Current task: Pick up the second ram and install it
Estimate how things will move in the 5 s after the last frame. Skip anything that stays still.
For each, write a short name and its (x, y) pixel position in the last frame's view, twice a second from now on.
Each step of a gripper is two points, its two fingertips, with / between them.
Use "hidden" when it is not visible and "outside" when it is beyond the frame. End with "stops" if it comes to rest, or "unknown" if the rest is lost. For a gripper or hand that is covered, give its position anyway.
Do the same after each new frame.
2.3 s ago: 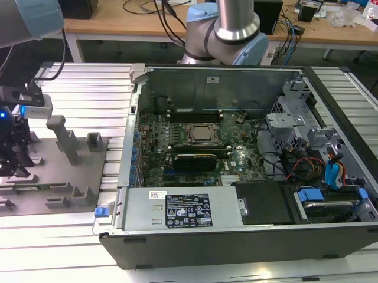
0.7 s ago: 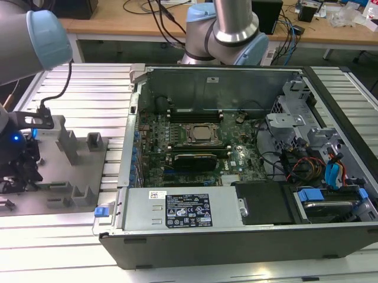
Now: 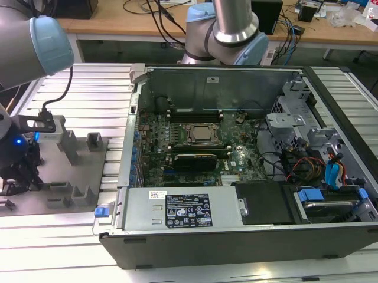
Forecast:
green RAM stick: (32, 187) (33, 187) (33, 187) (32, 186) (31, 186) (31, 185) (30, 185) (29, 183) (28, 181) (26, 178) (25, 176)
gripper: (40, 183)/(36, 192) (38, 187)/(38, 188) (38, 187)/(38, 189) (38, 187)/(38, 189) (38, 187)/(38, 189) (38, 187)/(37, 188) (36, 184)/(36, 186) (34, 182)/(34, 184) (33, 180)/(32, 182) (31, 179)/(31, 180) (29, 176)/(29, 178)

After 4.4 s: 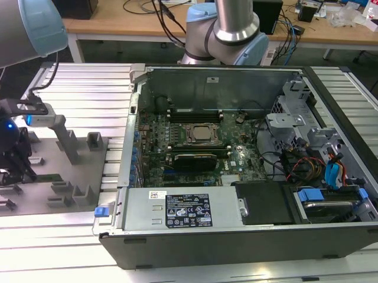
green RAM stick: (27, 179) (25, 177) (24, 175) (22, 172) (20, 170) (18, 168) (15, 164) (12, 160) (8, 154) (5, 150) (3, 147)
gripper: (32, 179)/(31, 181) (30, 177)/(29, 178) (28, 175)/(28, 176) (26, 173)/(26, 174) (24, 170)/(24, 172) (22, 167)/(21, 169) (19, 164)/(18, 165) (15, 159)/(14, 161) (11, 155)/(11, 156) (9, 151)/(8, 153) (5, 147)/(4, 148)

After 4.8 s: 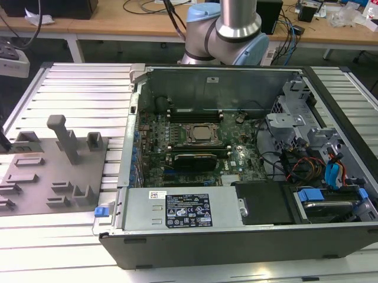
green RAM stick: (3, 148) (2, 144) (1, 141) (1, 137) (0, 133) (0, 125) (0, 117) (0, 107) (6, 103) (17, 102) (27, 100)
gripper: (6, 148)/(5, 150) (3, 145)/(2, 146) outside outside outside outside outside outside outside outside (16, 100)/(15, 101)

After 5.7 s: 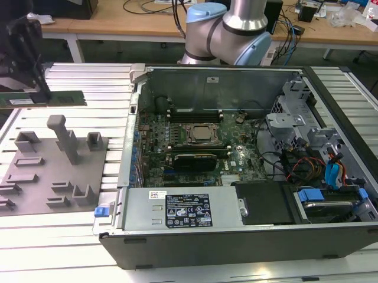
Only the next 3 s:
green RAM stick: (41, 99) (58, 98) (74, 96) (90, 95) (106, 93) (125, 91) (145, 89)
gripper: (46, 98)/(45, 100) (61, 98)/(61, 99) (76, 97)/(76, 99) (95, 95)/(94, 96) (112, 93)/(112, 95) (131, 91)/(131, 93) (151, 89)/(151, 90)

